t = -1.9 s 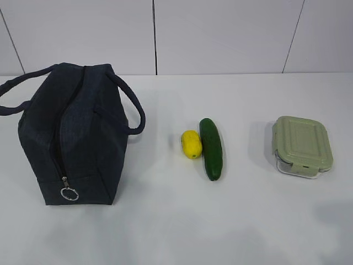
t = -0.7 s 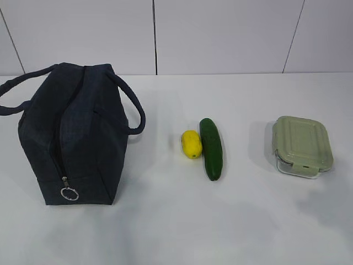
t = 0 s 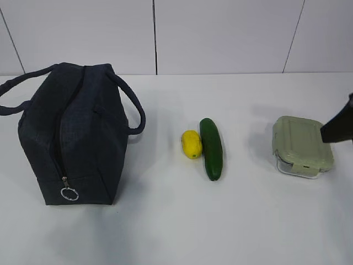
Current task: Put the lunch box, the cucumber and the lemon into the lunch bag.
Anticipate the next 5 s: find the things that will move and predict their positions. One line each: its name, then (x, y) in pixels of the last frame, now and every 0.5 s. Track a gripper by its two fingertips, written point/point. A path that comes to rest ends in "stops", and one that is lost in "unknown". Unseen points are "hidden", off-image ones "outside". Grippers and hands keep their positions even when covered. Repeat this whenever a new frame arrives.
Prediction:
robot's right gripper: (323, 133)/(349, 138) (329, 98)/(341, 114) (338, 122)/(348, 137) (342, 118)/outside (340, 111)/(351, 127) (336, 125)/(351, 143) (324, 135)/(338, 152) (315, 134)/(328, 148) (312, 137)/(325, 152) stops

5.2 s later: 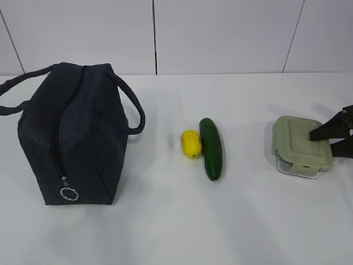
green-lidded glass lunch box: (303, 147) (303, 147) (303, 147) (302, 147) (301, 147) (301, 148) (301, 148) (300, 148) (299, 147) (295, 148) (291, 149)
robot's right gripper: (312, 136)/(323, 150) (312, 136)/(323, 150) (313, 139)/(324, 152) (314, 139)/(323, 151) (314, 139)/(322, 150) (314, 139)/(322, 149) (314, 138)/(322, 149) (311, 138)/(320, 151) (310, 138)/(319, 151) (302, 142)/(311, 153) (302, 142)/(310, 152)

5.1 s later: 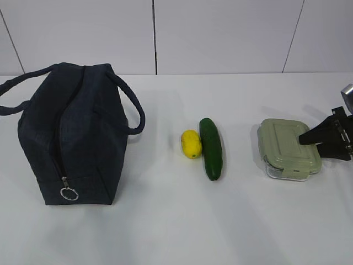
green-lidded glass lunch box: (290, 149) (290, 149) (290, 149) (289, 149) (288, 148) (287, 148) (283, 147) (277, 145) (272, 144) stops
robot's right gripper: (302, 142)/(310, 152) (302, 142)/(309, 152) (302, 142)/(309, 152) (302, 142)/(309, 152) (302, 142)/(309, 152) (300, 142)/(307, 152) (300, 142)/(307, 153) (303, 140)/(311, 151) (305, 140)/(311, 148) (296, 137)/(304, 149) (286, 133)/(297, 148)

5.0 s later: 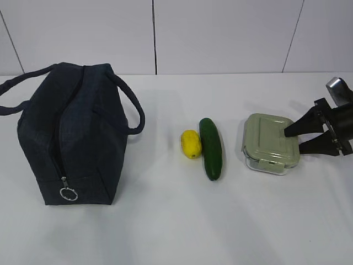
robot's right gripper: (286, 133)/(297, 147) (285, 132)/(296, 146) (284, 133)/(294, 148) (284, 134)/(295, 148) (284, 133)/(295, 148) (283, 131)/(293, 146) (281, 136)/(292, 153) (281, 137)/(292, 152) (281, 135)/(291, 150) (274, 136)/(285, 151) (274, 136)/(285, 151)

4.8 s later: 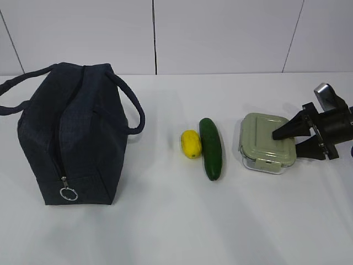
green-lidded glass lunch box: (268, 143) (266, 143) (264, 142) (264, 142) (264, 142) (264, 142) (264, 142) (264, 142) (261, 140) stops

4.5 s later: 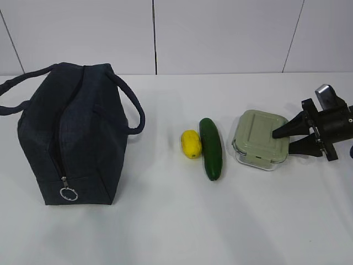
green-lidded glass lunch box: (261, 140) (261, 139) (260, 139) (260, 138) (261, 137) (262, 136) (263, 134) (263, 129) (263, 125) (259, 119) (245, 110)
robot's right gripper: (274, 135)/(282, 147) (274, 133)/(281, 145) (273, 133)/(280, 145) (273, 133)/(280, 146) (275, 131)/(282, 143) (275, 130)/(283, 142) (275, 130)/(283, 142) (275, 130)/(283, 142) (277, 122)/(285, 134) (271, 116)/(279, 128) (269, 103)/(277, 115)

